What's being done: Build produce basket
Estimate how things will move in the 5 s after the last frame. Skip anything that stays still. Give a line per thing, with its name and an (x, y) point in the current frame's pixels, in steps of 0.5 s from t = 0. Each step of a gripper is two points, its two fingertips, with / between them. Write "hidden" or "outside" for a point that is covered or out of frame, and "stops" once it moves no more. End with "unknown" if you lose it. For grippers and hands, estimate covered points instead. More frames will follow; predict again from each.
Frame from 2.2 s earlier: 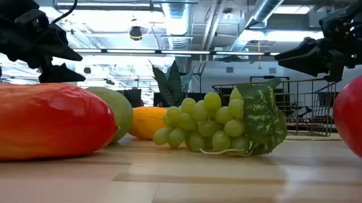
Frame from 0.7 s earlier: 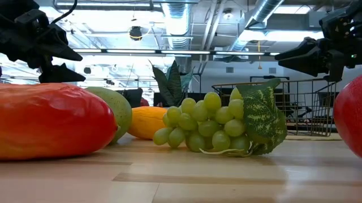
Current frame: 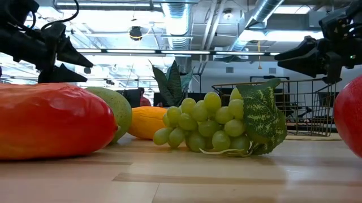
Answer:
robot's left gripper: (87, 80)/(92, 68) (86, 82)/(93, 66) (86, 82)/(93, 66) (92, 69)/(97, 49) (103, 37)/(102, 5) (103, 30)/outside (102, 36)/(103, 6) (100, 41)/(104, 12) (99, 47)/(103, 18) stops
robot's right gripper: (278, 68)/(274, 62) (277, 55)/(274, 60) (277, 42)/(275, 61) (283, 8)/(278, 29) outside outside outside outside outside/(352, 63) outside outside

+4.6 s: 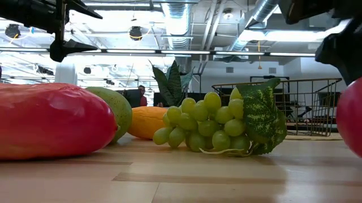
red pomegranate: (361, 117) (361, 118) (321, 103) (281, 89) (249, 77) hidden hidden (238, 95) (284, 117) (286, 117) (288, 118)
robot's left gripper: (98, 49)/(103, 21) (98, 49)/(103, 21) (98, 49)/(103, 21) (98, 49)/(103, 21) (97, 51)/(103, 24) (96, 53)/(103, 26) (94, 56)/(103, 31) (93, 58)/(102, 33) (93, 58)/(102, 33) (92, 60)/(102, 35) (92, 61)/(101, 36)
robot's right gripper: outside outside (350, 16)/(322, 54) (246, 40)/(258, 49) (237, 79)/(253, 82) (234, 106)/(251, 105) (230, 106)/(250, 105) (229, 90)/(248, 92) (226, 86)/(245, 90) (184, 50)/(197, 64) (177, 94)/(186, 100)

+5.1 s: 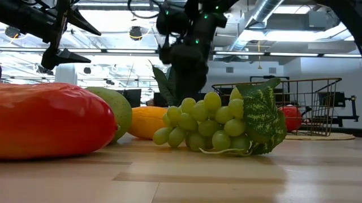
small green pear: hidden hidden (184, 91) (227, 71) (250, 79) hidden hidden hidden hidden hidden hidden
robot's left gripper: (91, 62)/(101, 37) (91, 62)/(101, 37) (91, 62)/(101, 37) (91, 62)/(101, 37) (91, 62)/(101, 38) (90, 63)/(101, 39) (89, 64)/(101, 41) (89, 66)/(100, 42) (89, 65)/(100, 41) (95, 50)/(102, 23) (86, 42)/(96, 18)
robot's right gripper: (178, 103)/(186, 107) (185, 119)/(192, 120) (181, 81)/(188, 88) (222, 47)/(229, 52) (248, 86)/(253, 87) (252, 111)/(256, 108) (253, 113)/(258, 110) (227, 69)/(233, 72) (161, 44)/(168, 48) (109, 55)/(116, 58) (94, 85)/(104, 86)

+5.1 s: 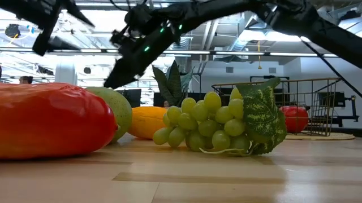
dark red apple: hidden hidden hidden hidden hidden hidden hidden (199, 57) (259, 52) (287, 81) (301, 106)
robot's left gripper: (82, 53)/(95, 32) (83, 98)/(105, 90) (127, 122)/(145, 106) (144, 105)/(158, 79) (117, 74)/(128, 47) (110, 57)/(120, 30) (111, 56)/(121, 29) (111, 55)/(122, 28) (111, 55)/(122, 29) (111, 56)/(123, 32) (111, 58)/(123, 33)
robot's right gripper: (104, 84)/(113, 87) outside/(172, 12) outside (194, 23)/(191, 42) (177, 83)/(184, 92) (180, 112)/(190, 115) (186, 123)/(193, 124) (192, 57)/(198, 66) (252, 55)/(255, 61) (293, 99)/(296, 101) (296, 102)/(300, 105)

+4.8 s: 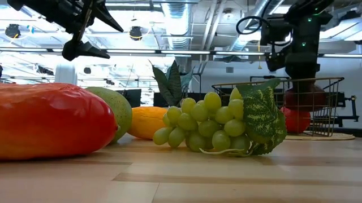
red pomegranate: (296, 120) (296, 120) (295, 119) (294, 119) (294, 119) (294, 119) (294, 119) (294, 119) (299, 110) (294, 113) hidden
dark red apple: (305, 98) (295, 117) (299, 119) (301, 120) stops
orange tangerine: hidden hidden hidden hidden (173, 108) (180, 98) hidden hidden hidden (219, 100) (239, 54)
robot's left gripper: (111, 57)/(123, 32) (114, 69)/(130, 50) (137, 105)/(154, 98) (145, 121)/(162, 118) (176, 112)/(184, 91) (192, 91)/(195, 57) (192, 84)/(195, 50) (184, 59)/(184, 23) (183, 60)/(183, 24) (183, 60)/(184, 24) (182, 55)/(181, 18)
robot's right gripper: (297, 102)/(300, 105) (285, 88)/(291, 94) (260, 57)/(268, 68) (261, 56)/(268, 67) (247, 49)/(253, 62) (227, 43)/(220, 56) (230, 61)/(217, 67) (228, 110)/(214, 109) (230, 123)/(216, 120) (224, 105)/(212, 105) (237, 46)/(230, 54)

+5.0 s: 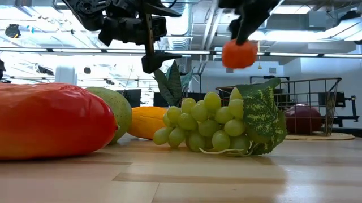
orange tangerine: (239, 54) (250, 80) (257, 95) hidden hidden hidden hidden hidden hidden hidden hidden
speckled green pear: (102, 116) (102, 116) (102, 116) (102, 116) (102, 116) (102, 116) (102, 115) (105, 101) (159, 56) (234, 42) (270, 78)
robot's left gripper: (182, 55)/(181, 18) (181, 54)/(181, 17) (180, 32)/outside (152, 6)/outside (103, 7)/outside (82, 7)/outside (76, 5)/outside (77, 6)/outside (82, 12)/outside (85, 19)/outside (88, 20)/outside
robot's right gripper: (237, 46)/(230, 54) (249, 73)/(249, 75) (251, 88)/(251, 91) (244, 76)/(246, 82) (193, 15)/(194, 39) (100, 19)/(118, 47) (81, 100)/(107, 109) (91, 105)/(110, 110) (144, 15)/(154, 31) (229, 34)/(236, 35) (262, 85)/(272, 85)

